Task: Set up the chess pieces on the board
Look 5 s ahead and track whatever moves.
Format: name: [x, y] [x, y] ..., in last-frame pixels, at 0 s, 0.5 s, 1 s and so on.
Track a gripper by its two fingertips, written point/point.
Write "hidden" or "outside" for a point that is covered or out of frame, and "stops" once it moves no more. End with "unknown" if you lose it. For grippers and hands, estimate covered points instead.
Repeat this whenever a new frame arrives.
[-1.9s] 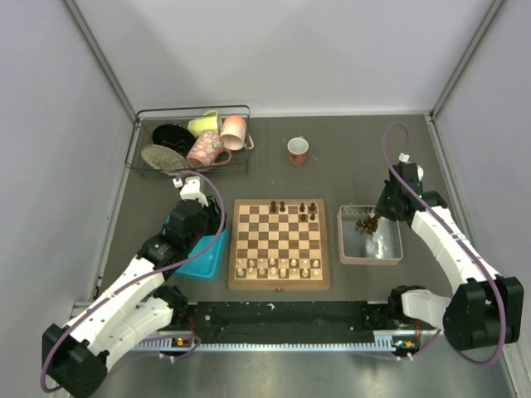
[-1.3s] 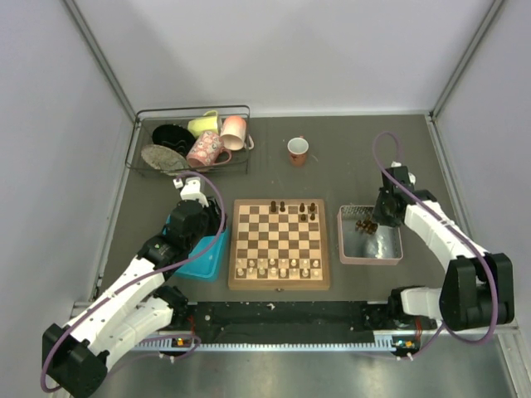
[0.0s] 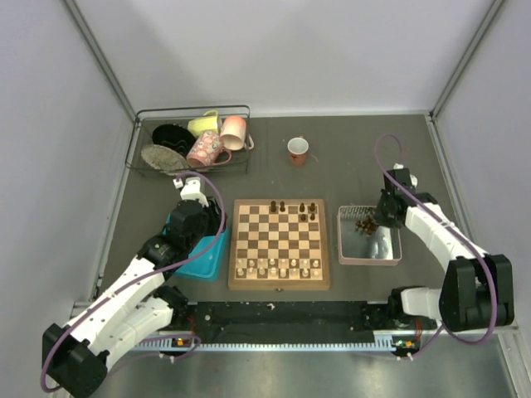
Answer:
dark chess pawn: [369, 231] [368, 231] [368, 233] [368, 233] [368, 233] [368, 233] [370, 229] [367, 220] [335, 208] [305, 208] [293, 214]
robot's right gripper: [378, 222]/[380, 223] [376, 213]/[377, 213] [366, 206]/[368, 207] [370, 214]/[377, 216] [368, 230]/[375, 232] [367, 230]/[373, 231] [370, 230]/[371, 230] [375, 214]/[376, 214] [333, 204]/[335, 204] [303, 205]/[304, 205] [293, 211]/[294, 211]

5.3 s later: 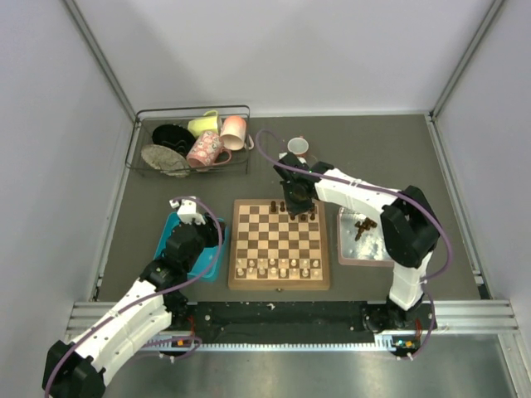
robot's right gripper: [292, 213]/[294, 213] [292, 214]/[293, 213] [292, 214]/[293, 213] [291, 214]/[294, 213] [290, 202]/[299, 201] [361, 207]/[377, 212] [371, 221]/[380, 224] [367, 218]/[375, 222] stops

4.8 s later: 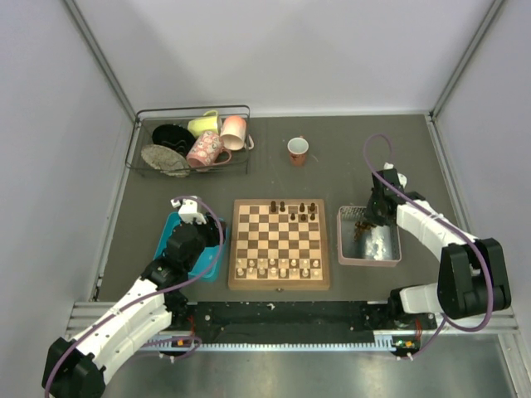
dark chess knight: [368, 221] [371, 218] [344, 207] [318, 197] [269, 173] [247, 190] [251, 199] [252, 203] [255, 206] stops
robot's right gripper: [369, 220]/[370, 220] [373, 215]/[375, 215] [368, 208]/[369, 208] [326, 197]/[327, 197] [272, 170]/[273, 170] [247, 186]/[249, 186] [251, 195]/[252, 194] [252, 200]/[254, 200] [254, 204]/[255, 204] stops

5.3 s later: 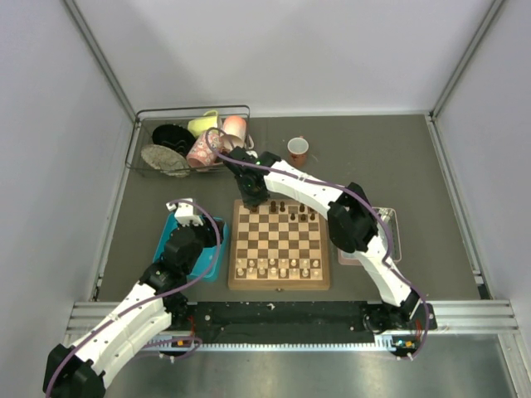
slim dark chess piece: hidden [358, 232] [358, 232] [358, 232] [358, 232] [359, 231] [354, 213] [349, 194] [292, 192] [236, 198] [240, 203]
robot's right gripper: [249, 207]/[255, 206] [258, 194]/[267, 192] [335, 183]/[344, 184] [365, 227]/[373, 230] [359, 222]/[366, 225] [361, 222]/[366, 224] [363, 222]/[366, 223] [366, 196]/[368, 197] [271, 176]/[273, 175] [235, 198]/[237, 197] [238, 202]/[241, 202]

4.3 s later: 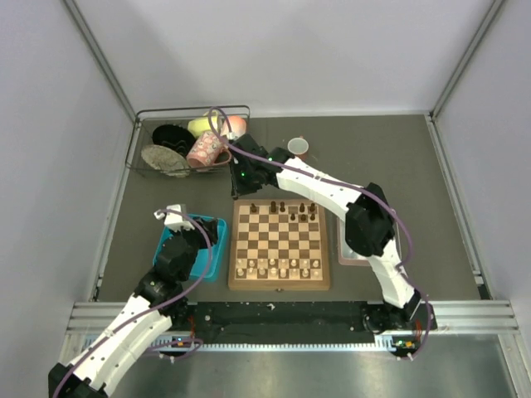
slim dark chess piece: [235, 197] [238, 201] [242, 205] stops
robot's right gripper: [234, 194]/[236, 194] [237, 200]/[240, 199] [240, 204]/[243, 204] [241, 205]/[244, 204] [240, 207]/[245, 205] [238, 200]/[245, 198] [316, 178]/[325, 178] [373, 228]/[381, 231] [369, 225]/[376, 228] stops

